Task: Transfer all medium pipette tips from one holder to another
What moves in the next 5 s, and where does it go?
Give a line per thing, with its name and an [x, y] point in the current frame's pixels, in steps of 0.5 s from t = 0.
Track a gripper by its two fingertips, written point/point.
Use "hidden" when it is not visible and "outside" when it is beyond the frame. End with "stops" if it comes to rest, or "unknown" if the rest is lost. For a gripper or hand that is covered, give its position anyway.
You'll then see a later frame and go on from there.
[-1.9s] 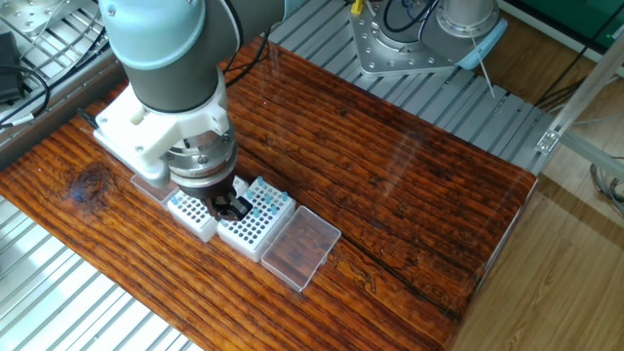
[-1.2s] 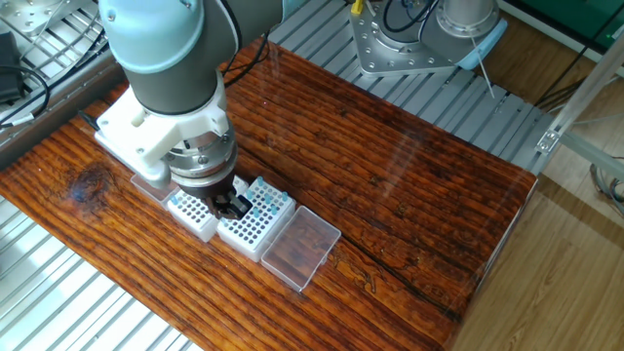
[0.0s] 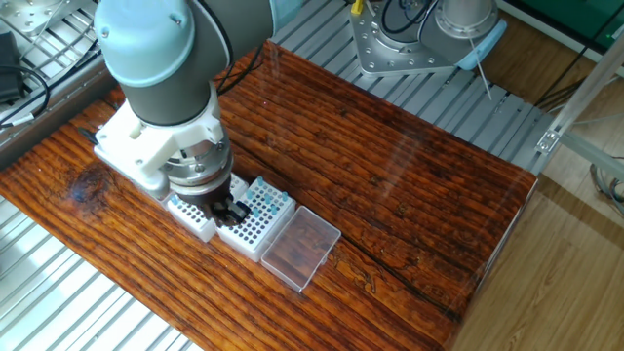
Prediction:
gripper: [226, 223]/[213, 214] [203, 210]/[190, 202] [187, 190]/[171, 181] [193, 183]/[177, 176] [197, 183]/[181, 176] [195, 187]/[181, 180] [194, 190]/[182, 184] [192, 191]/[184, 187] [191, 191]/[184, 188] [189, 189]/[183, 186] [188, 183]/[182, 180]

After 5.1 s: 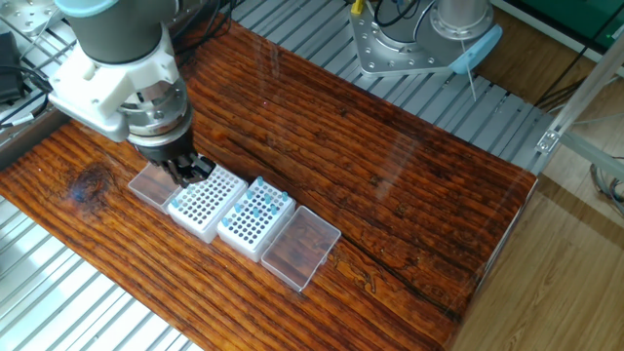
blue pipette tip: [190, 191] [210, 209] [238, 227] [254, 227] [262, 225] [262, 223] [261, 221] [261, 223] hidden hidden hidden
gripper: [189, 183]/[183, 180] [208, 197]/[202, 194] [237, 220]/[232, 217] [255, 224]/[253, 222] [261, 215]/[260, 214] [262, 212]/[261, 212] [261, 212]/[260, 211] [260, 215]/[259, 214] [261, 219]/[257, 216] [265, 224]/[252, 215] [257, 222]/[244, 214]

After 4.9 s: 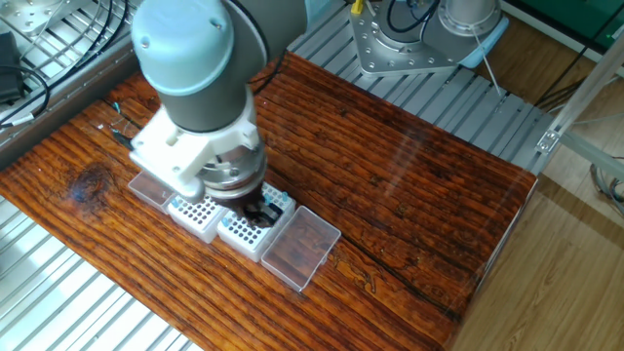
blue pipette tip: [175, 203] [175, 203] hidden hidden [175, 203] [175, 203] [175, 203] [175, 203] [175, 202] [177, 196] [191, 190]
gripper: [258, 223]/[245, 214] [217, 220]/[203, 212] [178, 216]/[163, 209] [178, 206]/[163, 200] [182, 201]/[167, 196] [184, 202]/[169, 197] [180, 203]/[173, 200] [180, 204]/[174, 201] [179, 198]/[173, 195] [178, 188]/[172, 185] [192, 180]/[186, 177]

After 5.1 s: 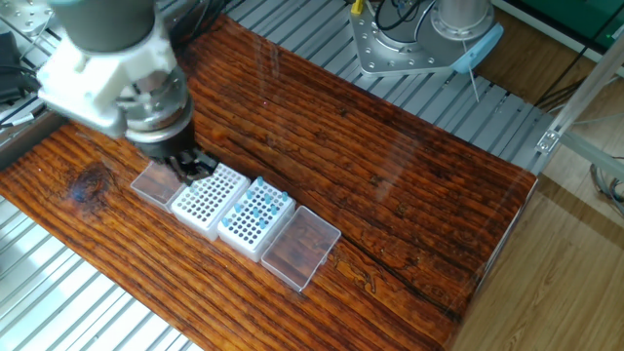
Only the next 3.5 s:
blue pipette tip: [194, 189] [231, 217] [242, 237] [247, 235] stops
gripper: [191, 180]/[185, 177] [222, 197]/[218, 194] [243, 226]/[239, 223] [248, 227]/[245, 224] [249, 226]/[245, 224] [251, 228]/[243, 222] [253, 231]/[240, 223] [237, 228]/[237, 228]

